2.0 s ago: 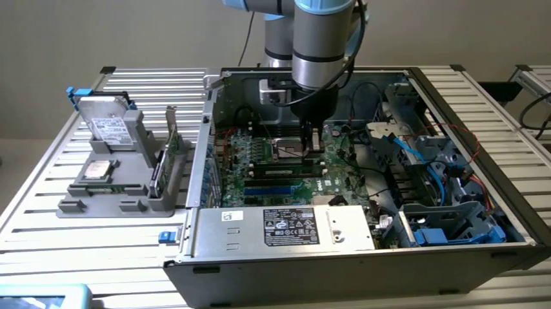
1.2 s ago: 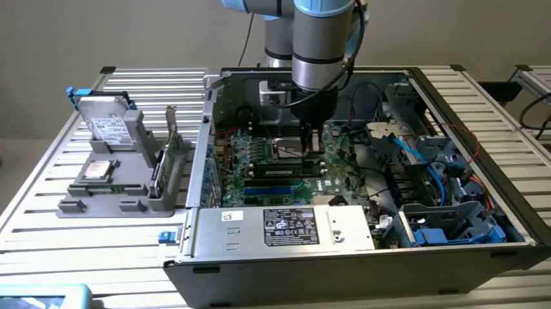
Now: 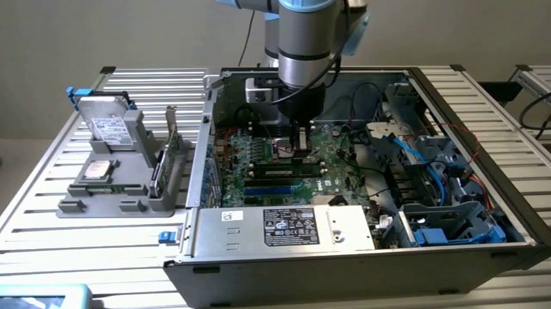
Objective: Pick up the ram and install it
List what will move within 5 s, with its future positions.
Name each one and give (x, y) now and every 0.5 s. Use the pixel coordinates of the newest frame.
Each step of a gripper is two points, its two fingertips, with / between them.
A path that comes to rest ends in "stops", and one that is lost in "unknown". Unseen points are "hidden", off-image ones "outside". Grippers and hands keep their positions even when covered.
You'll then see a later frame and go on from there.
gripper: (295, 165)/(295, 165) (287, 165)/(287, 165) (283, 165)/(283, 165) (280, 165)/(280, 165) (279, 165)/(279, 165) (277, 166)/(277, 166) (277, 167)/(277, 167) (277, 167)/(277, 167) (278, 164)/(278, 164) (281, 163)/(281, 163) (285, 163)/(285, 163)

